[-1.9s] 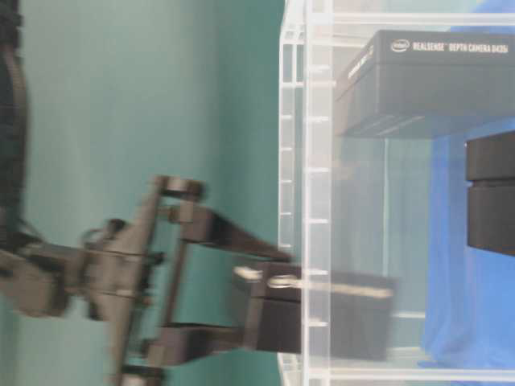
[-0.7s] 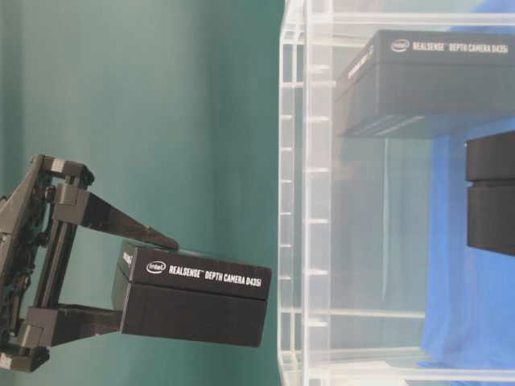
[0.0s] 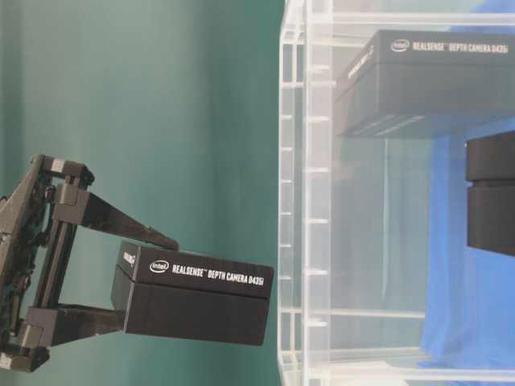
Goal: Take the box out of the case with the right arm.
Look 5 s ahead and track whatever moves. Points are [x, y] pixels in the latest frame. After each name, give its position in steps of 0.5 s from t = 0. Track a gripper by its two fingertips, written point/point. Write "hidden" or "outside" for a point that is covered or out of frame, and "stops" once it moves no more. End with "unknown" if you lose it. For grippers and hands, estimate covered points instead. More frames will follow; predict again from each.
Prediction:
black RealSense camera box: [193, 294] [194, 293] [195, 293] [189, 327] [171, 353] [205, 364] [276, 366] [348, 369] [434, 371] [478, 371] [483, 370]
robot's right gripper: [149, 318]/[166, 247] [150, 318]/[167, 246] [150, 319]/[166, 247] [138, 343]/[158, 262] outside/[129, 284] outside/[96, 280] outside/[99, 283] outside/[251, 303] outside/[470, 359] outside outside

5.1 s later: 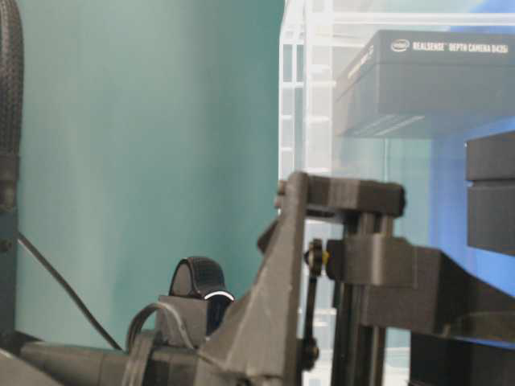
black RealSense camera box: [483, 370] [499, 368] stops
robot's right gripper: outside outside outside/[474, 292] outside/[282, 261] [249, 284]/[251, 138] [238, 28]/outside outside outside outside outside outside

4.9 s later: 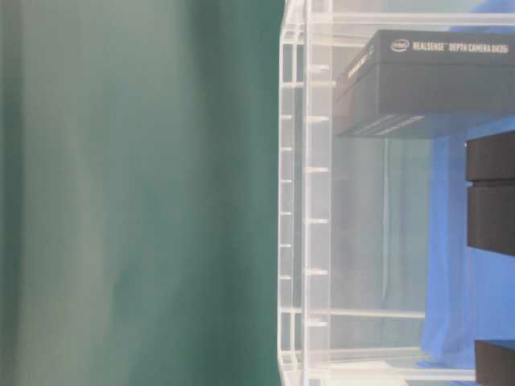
robot's right gripper: outside outside [260, 146]/[272, 66] [265, 136]/[272, 55] [266, 136]/[272, 54] [265, 143]/[272, 51] [266, 143]/[273, 51] [265, 143]/[273, 50] [268, 144]/[275, 51] [277, 151]/[285, 58] [347, 140]/[354, 46]

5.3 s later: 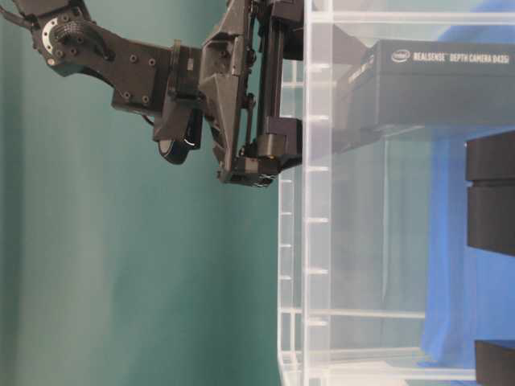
black RealSense camera box: [429, 91] [429, 90] [428, 89] [375, 87] [307, 86] [249, 85] [233, 85] [218, 85] stops
robot's right gripper: [370, 151]/[379, 56] [377, 153]/[386, 58] [371, 135]/[374, 64] [369, 136]/[372, 64] [312, 126]/[314, 54] [198, 132]/[202, 62] [186, 132]/[190, 62] [181, 131]/[184, 61] stops

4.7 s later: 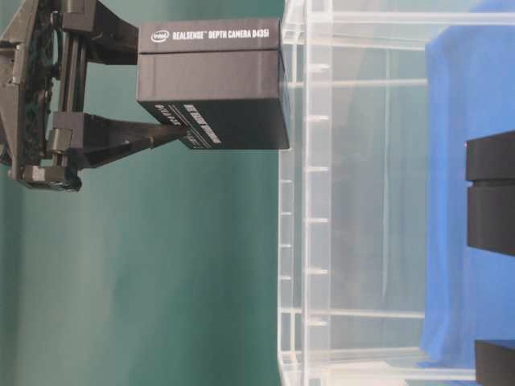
black RealSense camera box: [215, 84] [216, 84] [212, 56] [216, 13] [224, 4] [261, 4] [446, 4] [496, 14] [499, 14] [499, 21] [500, 24]
robot's right gripper: [181, 130]/[184, 60] [180, 130]/[184, 59] [171, 114]/[174, 28] [141, 47]/outside outside outside outside outside outside outside outside

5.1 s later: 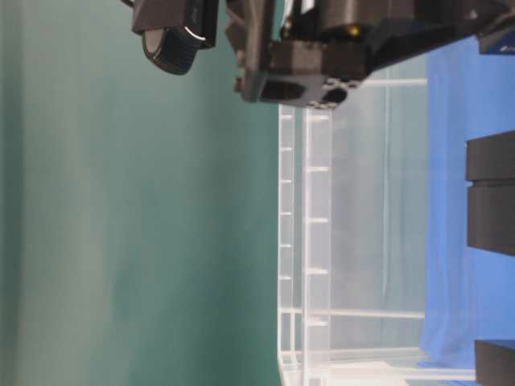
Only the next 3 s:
robot's right gripper: outside [444, 12]/outside outside outside outside outside outside

